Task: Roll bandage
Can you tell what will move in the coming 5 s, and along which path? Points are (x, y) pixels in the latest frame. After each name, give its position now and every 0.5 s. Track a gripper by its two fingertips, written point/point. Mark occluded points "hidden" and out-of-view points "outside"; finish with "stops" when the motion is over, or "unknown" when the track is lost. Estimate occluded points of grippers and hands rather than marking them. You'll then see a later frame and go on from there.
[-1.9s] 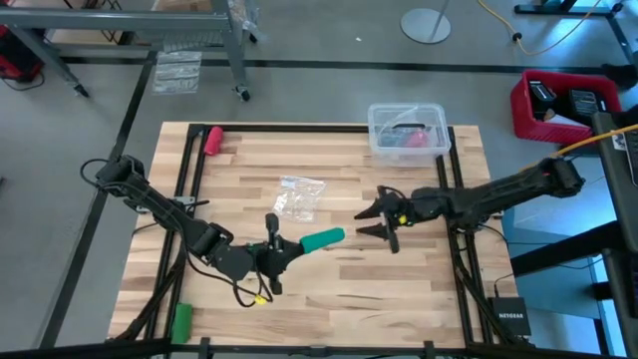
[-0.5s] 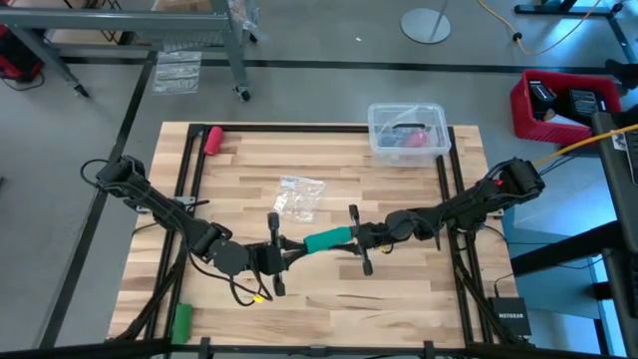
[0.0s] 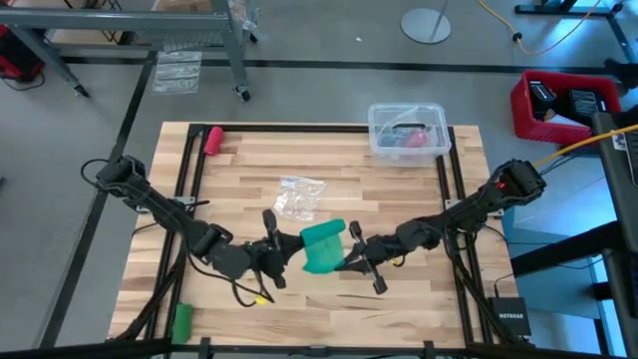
teal bandage roll: (323, 245) (325, 256) (323, 252) (322, 248) (325, 242) (329, 236) (327, 232) (325, 228) stops
robot's left gripper: (309, 240)/(310, 240) (313, 250)/(313, 250) (307, 251)/(307, 252) (310, 253)/(310, 254) (319, 253)/(319, 253) (321, 246)/(321, 246) (314, 236)/(314, 236) stops
robot's right gripper: (335, 270)/(335, 269) (337, 277)/(336, 276) (337, 278)/(337, 277) (324, 251)/(324, 250) (325, 236)/(325, 233) (326, 238)/(329, 226) (325, 227)/(328, 217) (326, 224)/(327, 212) (329, 225)/(329, 213) (324, 233)/(322, 221) (324, 230)/(323, 217)

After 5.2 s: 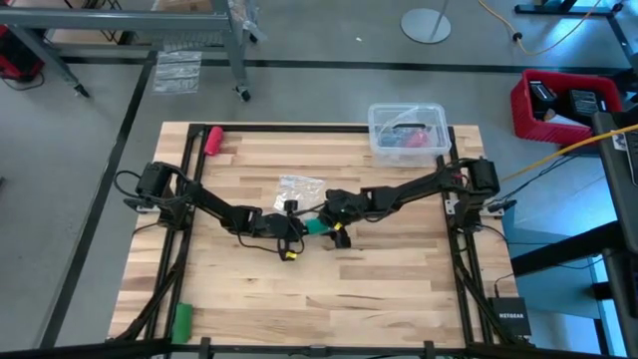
clear plastic bag: (299, 198) (299, 198) (299, 198) (299, 198) (299, 198) (296, 200) (293, 202) (295, 219) stops
robot's left gripper: (311, 233)/(311, 233) (311, 233)/(311, 233) (308, 231)/(308, 235) (298, 228)/(298, 234) (310, 226)/(311, 232) (298, 206)/(299, 212) (283, 211)/(284, 215) (284, 233)/(285, 238) stops
robot's right gripper: (321, 234)/(319, 218) (323, 236)/(321, 224) (325, 231)/(324, 226) (325, 232)/(324, 225) (329, 235)/(327, 219) (341, 230)/(340, 213) (331, 227)/(331, 210) (320, 216)/(324, 201) (317, 211)/(324, 201) (307, 211)/(314, 202) (309, 207)/(310, 206)

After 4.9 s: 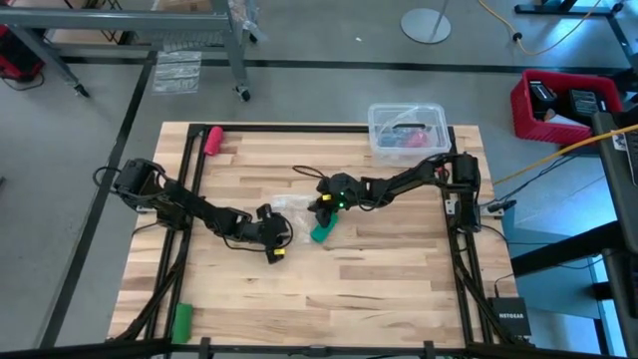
clear plastic bag: (295, 217) (292, 226) (292, 246) (295, 246) (297, 246) (298, 246) (296, 247) (297, 248) (297, 248) stops
robot's left gripper: (287, 231)/(289, 236) (280, 234)/(281, 240) (292, 226)/(293, 237) (301, 225)/(302, 235) (301, 228)/(301, 232) (300, 232)/(300, 233) (296, 233)/(296, 234) (297, 235)/(298, 236) (298, 235)/(298, 236) (298, 234)/(298, 236) (293, 235)/(293, 237)
robot's right gripper: (308, 208)/(310, 204) (305, 215)/(305, 214) (297, 235)/(298, 234) (298, 234)/(298, 234) (298, 234)/(298, 234) (298, 234)/(298, 233) (305, 239)/(305, 228) (304, 236)/(304, 229) (303, 234)/(304, 230) stops

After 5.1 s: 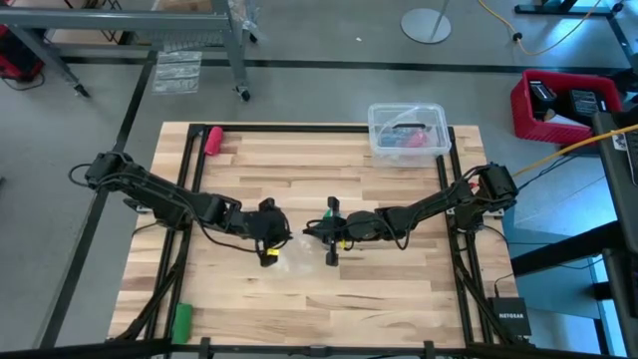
clear plastic bag: (296, 254) (297, 256) (297, 256) (296, 255) (294, 254) (293, 252) (292, 251) (293, 251) (291, 246) (273, 231) (283, 233)
robot's left gripper: (291, 236)/(291, 238) (278, 241)/(279, 243) (260, 244)/(261, 246) (256, 247)/(257, 254) (275, 225)/(276, 235) (275, 228)/(276, 238) (276, 232)/(276, 242) (280, 233)/(281, 243) (290, 240)/(290, 248) (263, 213)/(263, 213) (279, 222)/(279, 222)
robot's right gripper: (304, 230)/(304, 230) (304, 230)/(304, 230) (304, 231)/(304, 231) (304, 232)/(304, 232) (301, 236)/(301, 236) (300, 236)/(300, 236) (300, 236)/(300, 236) (300, 237)/(300, 237) (299, 238)/(299, 238) (296, 227)/(296, 221) (293, 243)/(291, 232)

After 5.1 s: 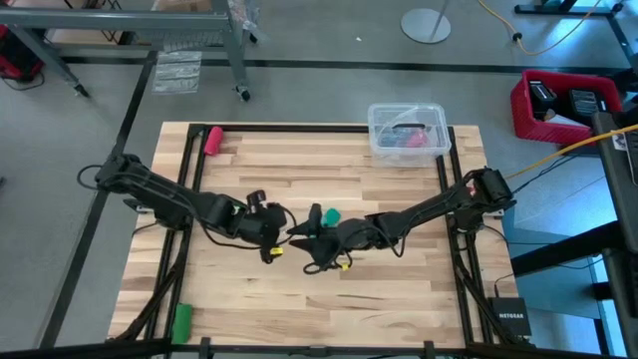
clear plastic bag: (286, 234) (286, 234) (287, 233) (287, 232) (287, 228) (286, 223) (284, 221) stops
robot's left gripper: (281, 223)/(281, 223) (282, 225)/(282, 225) (283, 226)/(284, 226) (283, 225)/(284, 225) (287, 222)/(287, 222) (281, 207)/(281, 207) (278, 214)/(278, 214) stops
robot's right gripper: (291, 243)/(288, 233) (287, 231)/(284, 222) (293, 234)/(287, 227) (293, 241)/(290, 234) (293, 236)/(292, 233) (287, 240)/(287, 239) (290, 248)/(290, 247) (288, 247)/(288, 244) (289, 256)/(286, 242) (302, 252)/(299, 239) (332, 236)/(328, 223)

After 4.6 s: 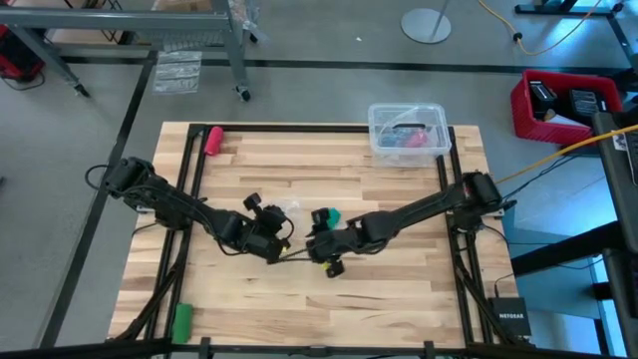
teal bandage roll: (326, 224) (326, 224) (326, 226) (320, 234) (315, 242) (309, 251) (305, 263) (304, 266) (305, 266) (306, 262) (307, 258)
clear plastic bag: (285, 215) (282, 216) (283, 216) (291, 222) (299, 227) (307, 233) (313, 240) (314, 239) (311, 232) (307, 225) (303, 219)
robot's left gripper: (282, 216)/(282, 216) (281, 217)/(281, 218) (282, 218)/(282, 218) (282, 219)/(282, 219) (283, 223)/(283, 223) (299, 234)/(299, 234) (302, 249)/(302, 249) (305, 248)/(305, 248) (302, 251)/(302, 251) stops
robot's right gripper: (310, 252)/(306, 239) (331, 235)/(327, 222) (328, 237)/(319, 220) (323, 238)/(316, 226) (320, 235)/(318, 228) (306, 260)/(303, 252) (305, 272)/(302, 264) (304, 274)/(300, 266) (307, 279)/(303, 272) (305, 280)/(301, 275) (305, 270)/(302, 266)

